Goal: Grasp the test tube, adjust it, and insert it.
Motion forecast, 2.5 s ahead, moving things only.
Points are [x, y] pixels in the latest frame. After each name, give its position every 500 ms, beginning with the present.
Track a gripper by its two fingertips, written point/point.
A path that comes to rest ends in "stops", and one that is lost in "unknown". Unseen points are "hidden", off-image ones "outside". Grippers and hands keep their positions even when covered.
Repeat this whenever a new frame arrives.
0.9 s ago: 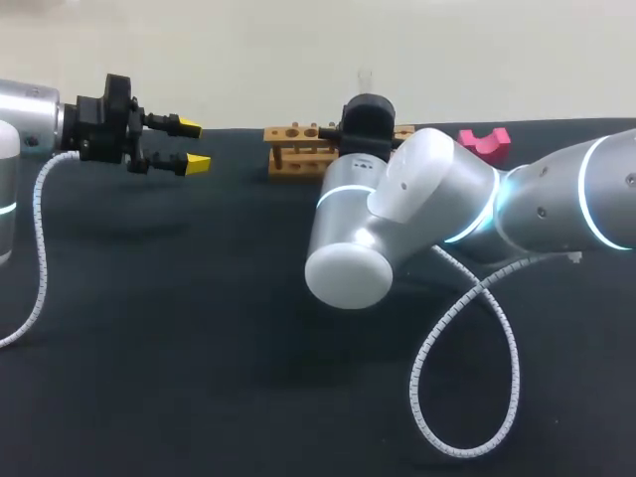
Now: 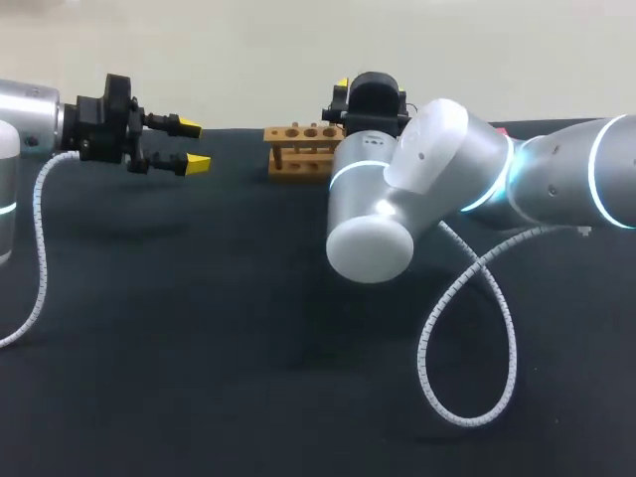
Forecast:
robot's right gripper: [350, 86]/[392, 90] [343, 82]/[392, 86] [344, 78]/[394, 81] [351, 75]/[398, 81] [360, 79]/[407, 88] [368, 81]/[416, 90]

